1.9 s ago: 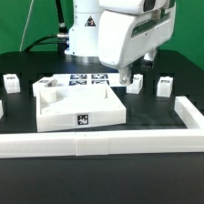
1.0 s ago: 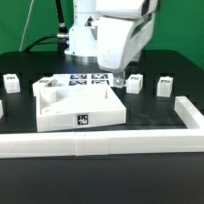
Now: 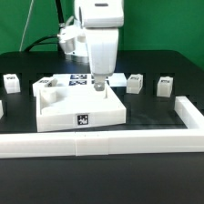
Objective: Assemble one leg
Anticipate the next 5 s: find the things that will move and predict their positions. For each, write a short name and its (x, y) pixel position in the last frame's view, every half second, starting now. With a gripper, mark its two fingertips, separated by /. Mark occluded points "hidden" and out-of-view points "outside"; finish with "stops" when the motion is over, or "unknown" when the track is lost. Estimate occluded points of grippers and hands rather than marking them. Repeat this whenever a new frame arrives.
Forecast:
white square tabletop: (79, 107) (79, 107) (79, 107) (79, 107) (79, 108) (79, 109) (81, 109) (105, 111) (113, 114) (121, 116) (139, 117)
gripper: (100, 88)/(97, 76) (89, 90)/(84, 77) (78, 89)/(74, 76) (79, 99)/(75, 85) (78, 99)/(76, 90) (77, 95)/(76, 93) (78, 95)/(77, 93) (102, 96)/(102, 95) (110, 99)/(110, 98) (118, 100)/(117, 99) (136, 101)/(135, 100)

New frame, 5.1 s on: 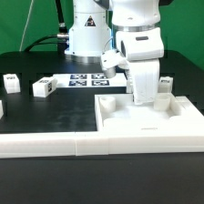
gripper: (138, 102)/(138, 100) (141, 105)/(138, 99) (142, 109)/(136, 95) (141, 106)/(136, 92) (142, 92)/(140, 80) (138, 91)/(147, 80) (140, 84)/(165, 77) (143, 82)/(172, 78) (152, 80)/(180, 78) (151, 78)/(179, 77) (148, 75)/(176, 75)

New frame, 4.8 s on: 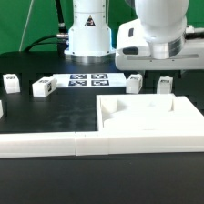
white table leg with tags: (165, 86) (165, 86) (165, 86) (165, 86) (166, 86) (165, 83) (164, 68) (165, 63) (161, 68) (162, 63) (164, 64)
gripper: (150, 78)/(178, 77) (148, 76)/(176, 76) (151, 80)/(179, 80) (153, 85)/(180, 84) (160, 85)/(173, 85) (161, 85)/(173, 85) (156, 58)/(169, 57) (160, 62)/(173, 61) (153, 72)/(167, 70) (156, 66)/(170, 63) (155, 69)/(170, 67)

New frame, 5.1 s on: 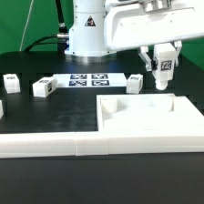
white table leg with tags: (164, 65) (164, 66) (171, 78) (178, 82) (185, 86) (188, 83) (187, 88) (186, 94) (186, 101) (183, 99) (182, 99)
gripper: (156, 69)/(170, 66) (156, 70)/(170, 68) (162, 84)/(178, 81) (170, 97)/(186, 94) (177, 88)/(193, 84) (178, 86)/(194, 83) (177, 89)/(194, 86) (175, 100)/(192, 96) (175, 106)/(192, 102) (172, 105)/(188, 103) (166, 107)/(193, 103)

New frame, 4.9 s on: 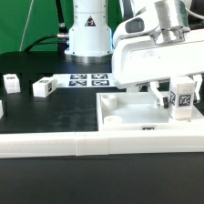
white table leg with tags: (182, 99) (182, 99) (182, 99) (182, 99) (182, 99) (180, 99) (179, 99) (177, 99) (180, 100) (182, 101) (183, 101)
gripper: (167, 107)/(192, 103) (161, 108)/(197, 102) (159, 89)/(197, 83) (159, 94)/(196, 87) (162, 94)/(200, 84) (166, 94)/(198, 86) (172, 92)/(189, 88) (168, 92)/(186, 91) (170, 90)/(183, 93) (169, 89)/(187, 95) (159, 94)/(199, 94)

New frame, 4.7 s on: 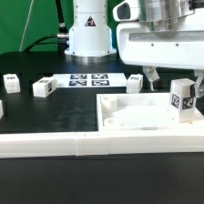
gripper: (162, 90)/(193, 94) (160, 99)/(201, 96) (165, 103)/(201, 94) (175, 101)/(192, 97) (174, 100)/(191, 97) (171, 99)/(189, 100) (174, 97)/(187, 102) (177, 97)/(184, 103) (172, 94)/(194, 106) (163, 97)/(202, 102) (154, 103)/(195, 100)

